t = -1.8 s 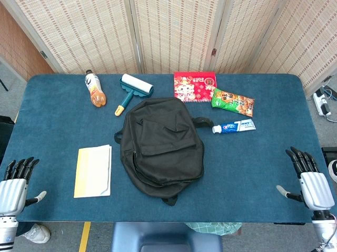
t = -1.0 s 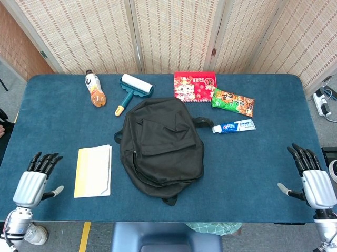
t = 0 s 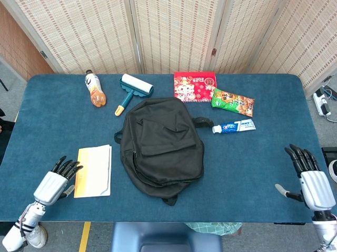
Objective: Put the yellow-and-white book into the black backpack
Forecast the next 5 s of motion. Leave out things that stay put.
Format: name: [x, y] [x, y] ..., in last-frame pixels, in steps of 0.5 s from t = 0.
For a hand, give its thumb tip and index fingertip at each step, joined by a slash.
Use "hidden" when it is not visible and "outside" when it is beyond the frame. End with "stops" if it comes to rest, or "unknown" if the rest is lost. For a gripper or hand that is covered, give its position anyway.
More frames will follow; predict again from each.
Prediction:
yellow-and-white book: [93, 172] [93, 172] [97, 170] [100, 168] [101, 167] [104, 164] [106, 161] [105, 160] [104, 160] [102, 163] [94, 166]
left robot hand: [75, 186]/[83, 167] [73, 191]/[82, 171] [79, 190]/[89, 169] [84, 189]/[95, 168] [87, 188]/[97, 165] [90, 184]/[99, 165] [95, 179]/[103, 163] [98, 178]/[105, 165] [98, 178]/[100, 171] [94, 181]/[95, 174] [82, 183]/[84, 175]
right robot hand: [276, 185]/[285, 148] [274, 185]/[283, 148] [275, 185]/[284, 148] [275, 185]/[285, 148] [276, 185]/[286, 149] [278, 186]/[288, 149] [279, 186]/[290, 149] [280, 186]/[291, 149] [280, 185]/[291, 149] [271, 185]/[278, 149] [238, 178]/[234, 146]

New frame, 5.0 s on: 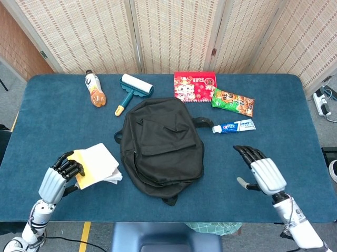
yellow-and-white book: [94, 166] [100, 168] [104, 170] [106, 171] [109, 171] [118, 173] [132, 177] [146, 181] [159, 177] [157, 168] [152, 165]
black backpack: [162, 148] [162, 148] [162, 148] [162, 148] [161, 148] [161, 147] [159, 147] [157, 147] stops
left robot hand: [82, 183]/[84, 175] [86, 186]/[88, 178] [88, 188]/[90, 181] [90, 189]/[92, 182] [92, 188]/[95, 181] [102, 190]/[104, 184] [117, 195]/[121, 191] [129, 197]/[132, 191] [141, 190]/[145, 184] [139, 180]/[142, 174] [136, 177]/[138, 172]
right robot hand: [238, 178]/[234, 146] [201, 180]/[192, 156] [179, 182]/[167, 164] [178, 182]/[167, 167] [172, 172]/[164, 162] [163, 150]/[158, 144] [151, 130]/[148, 124] [143, 128]/[142, 121] [138, 127]/[138, 120] [138, 130]/[138, 122] [137, 133]/[136, 125]

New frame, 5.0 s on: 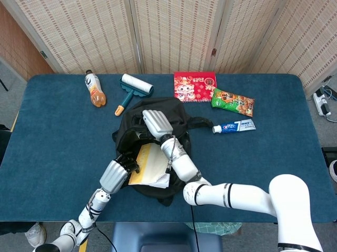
yellow-and-white book: [152, 165] [156, 166] [156, 154] [152, 145] [149, 144] [148, 144] [148, 144] hidden hidden hidden hidden
left robot hand: [136, 177]/[138, 172] [144, 181]/[144, 176] [145, 167]/[144, 163] [142, 157]/[142, 150] [139, 162]/[141, 142] [136, 170]/[140, 145] [130, 178]/[135, 151] [114, 179]/[115, 150] [100, 175]/[98, 144] [78, 172]/[72, 143] [60, 170]/[51, 141]
right robot hand: [137, 133]/[136, 125] [137, 134]/[137, 127] [136, 137]/[136, 129] [136, 139]/[135, 131] [138, 134]/[138, 126] [142, 132]/[141, 123] [146, 132]/[144, 122] [151, 158]/[142, 130] [164, 172]/[150, 137] [207, 164]/[199, 134] [241, 158]/[239, 132]

